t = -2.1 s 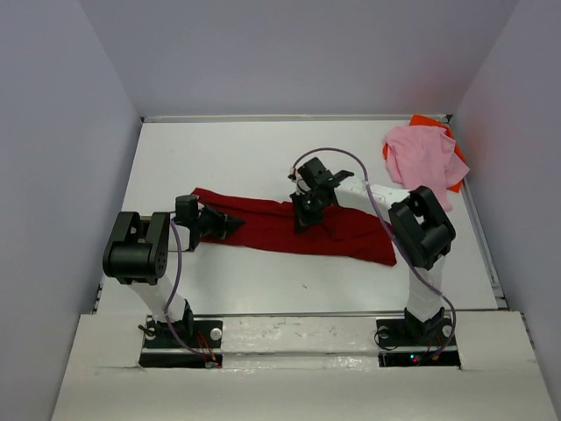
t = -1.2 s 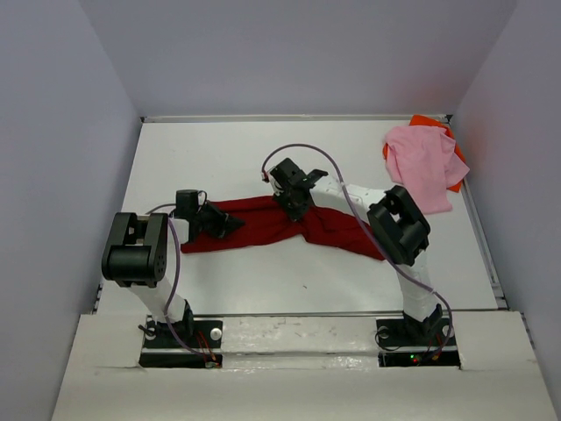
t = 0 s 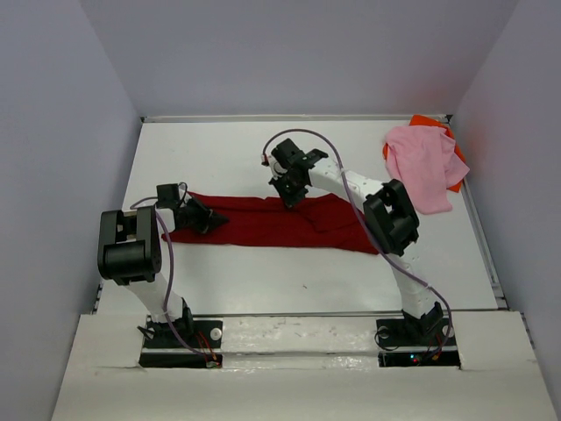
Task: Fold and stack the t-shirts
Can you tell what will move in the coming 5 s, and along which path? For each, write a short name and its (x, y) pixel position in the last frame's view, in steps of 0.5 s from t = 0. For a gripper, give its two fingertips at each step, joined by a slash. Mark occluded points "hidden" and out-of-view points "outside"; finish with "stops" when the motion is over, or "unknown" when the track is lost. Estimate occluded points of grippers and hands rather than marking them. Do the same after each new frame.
dark red t-shirt: (275, 222) (275, 222) (274, 223) (272, 223) (273, 219) (276, 212) (278, 205) stops
robot's right gripper: (287, 209)/(287, 209) (283, 206)/(283, 206) (280, 209)/(280, 209) (284, 211)/(284, 211) (290, 201)/(290, 201) (297, 185)/(301, 183) (293, 188)/(304, 180) (294, 178)/(294, 178) (292, 190)/(304, 183) stops

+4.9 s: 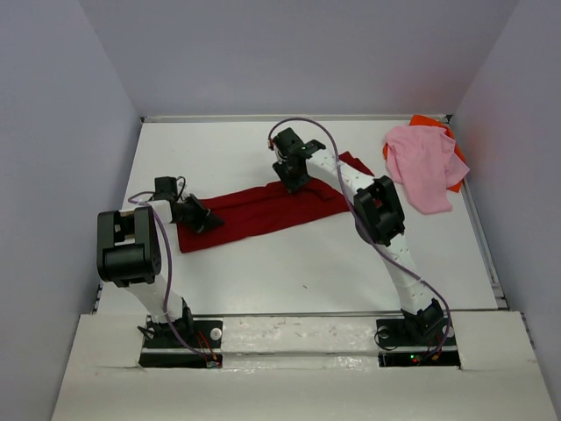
robot's left gripper: (222, 221)/(222, 221) (220, 223)/(220, 223) (220, 223)/(220, 223) (219, 223)/(219, 223) (218, 223)/(218, 223) (208, 224)/(209, 223) (206, 237)/(223, 227) (215, 239)/(215, 239) (216, 240)/(216, 240) (218, 241)/(218, 241) (222, 249)/(222, 249)
robot's right gripper: (292, 190)/(300, 185) (295, 187)/(295, 187) (297, 177)/(297, 177) (298, 177)/(298, 177) (296, 179)/(312, 173) (304, 168)/(322, 161) (305, 173)/(323, 166) (308, 186)/(325, 180) (311, 193)/(327, 187) (310, 196)/(321, 191) (310, 186)/(327, 181)

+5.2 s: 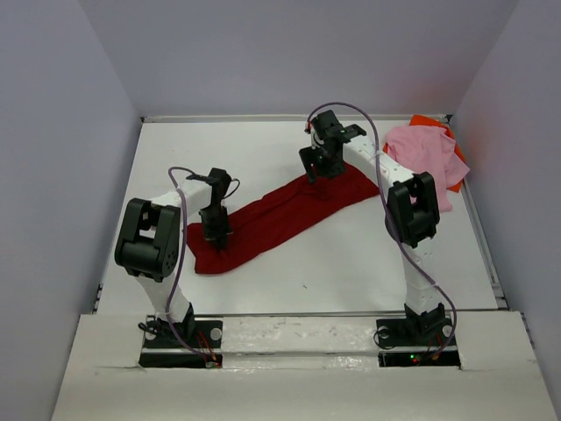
robot's left gripper: (223, 252)/(223, 252) (224, 253)/(224, 253) (233, 258)/(233, 258) (241, 259)/(241, 259) (241, 259)/(241, 259) (241, 263)/(241, 263) (241, 265)/(241, 265) (241, 266)/(241, 266) (241, 265)/(241, 265) (241, 259)/(241, 259) (228, 267)/(249, 254)
robot's right gripper: (311, 184)/(329, 178) (290, 188)/(305, 191) (297, 177)/(304, 191) (297, 187)/(301, 202) (299, 185)/(304, 199) (290, 172)/(295, 187) (280, 163)/(286, 177) (295, 156)/(302, 172) (313, 143)/(321, 157) (306, 177)/(314, 188) (304, 175)/(312, 187)

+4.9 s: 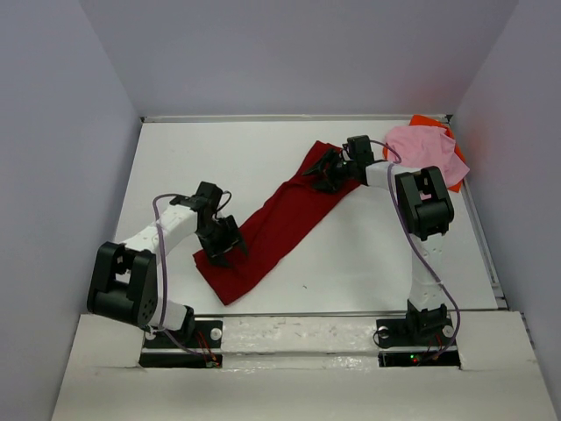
robot's left gripper: (230, 266)/(248, 255) (245, 255)/(263, 238) (268, 240)/(277, 219) (259, 240)/(274, 221) (231, 235)/(251, 218) (196, 234)/(216, 216) (206, 256)/(225, 237) (201, 255)/(217, 233) (199, 255)/(211, 237) (208, 246)/(208, 246) (196, 246)/(196, 246)

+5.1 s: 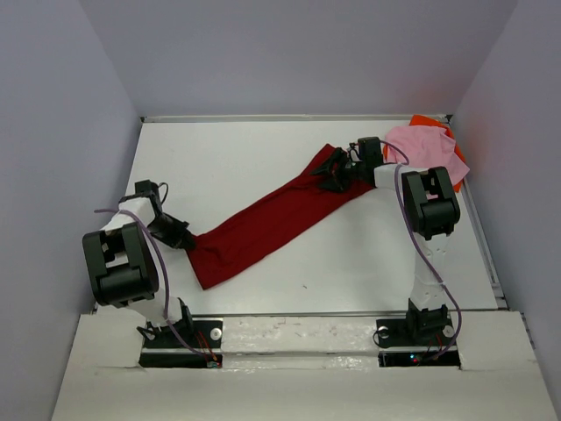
dark red t-shirt: (280, 218) (276, 221) (275, 221) (275, 221) (275, 221) (275, 221) (275, 221) (276, 223) (282, 226) (288, 233) (288, 236)
robot's left gripper: (193, 247)/(193, 246) (175, 267)/(192, 242) (180, 238)/(199, 214) (193, 225)/(214, 207) (207, 224)/(229, 212) (208, 226)/(231, 215) (207, 237)/(233, 229) (209, 243)/(236, 240) (234, 261)/(262, 262) (260, 279)/(289, 283) (267, 278)/(296, 280)
robot's right gripper: (312, 174)/(319, 185) (312, 174)/(320, 186) (314, 175)/(321, 186) (320, 139)/(330, 148) (338, 173)/(350, 180) (339, 188)/(349, 199) (336, 188)/(345, 199) (336, 187)/(345, 198) (326, 165)/(334, 177) (302, 158)/(311, 168) (304, 155)/(312, 166)

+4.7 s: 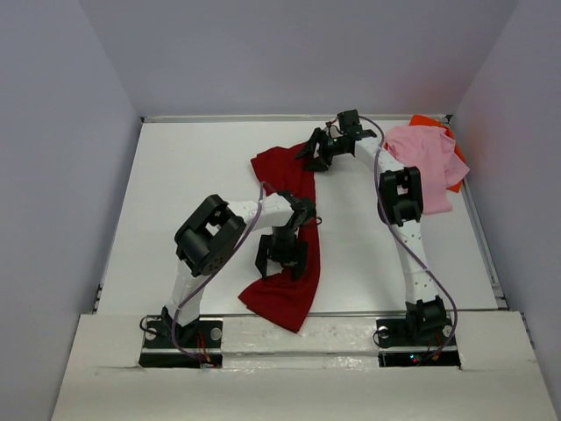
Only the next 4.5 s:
robot's left gripper: (267, 280)/(296, 283) (258, 279)/(287, 279) (258, 225)/(287, 220) (248, 195)/(271, 183) (264, 192)/(284, 183) (265, 187)/(286, 179) (268, 175)/(287, 167) (267, 173)/(286, 165) (269, 170)/(282, 165) (274, 169)/(274, 169)
robot's right gripper: (297, 159)/(305, 169) (323, 148)/(331, 159) (328, 150)/(337, 161) (340, 209)/(347, 223) (319, 258)/(328, 271) (305, 279)/(316, 292) (281, 300)/(295, 311) (281, 303)/(281, 303) (297, 312)/(297, 312) (301, 312)/(301, 312)

